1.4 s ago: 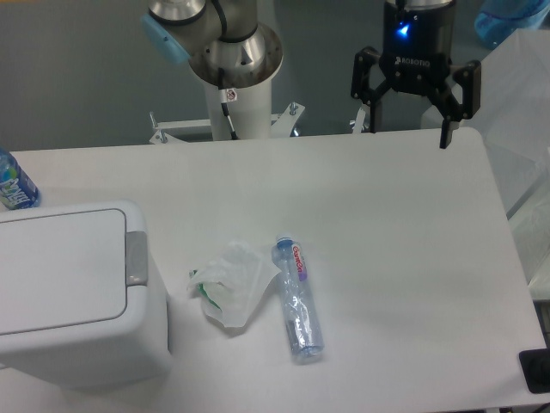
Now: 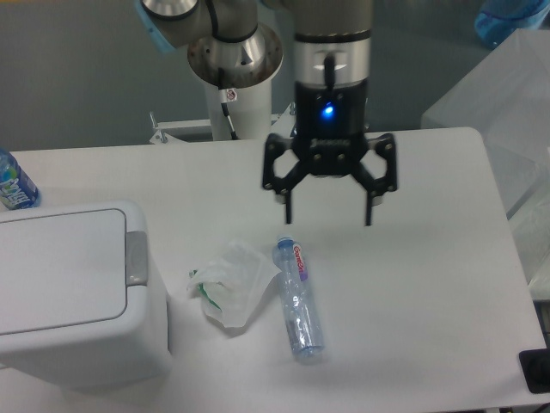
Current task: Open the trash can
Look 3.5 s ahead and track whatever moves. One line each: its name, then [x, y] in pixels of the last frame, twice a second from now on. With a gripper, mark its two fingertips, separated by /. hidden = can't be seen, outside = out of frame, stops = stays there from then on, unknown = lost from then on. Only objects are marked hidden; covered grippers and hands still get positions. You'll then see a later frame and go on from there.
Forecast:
gripper: [367, 222]/[294, 221] [282, 251]/[211, 249] [235, 260]/[164, 258] [215, 267]/[146, 264] [210, 272]/[141, 268] stops

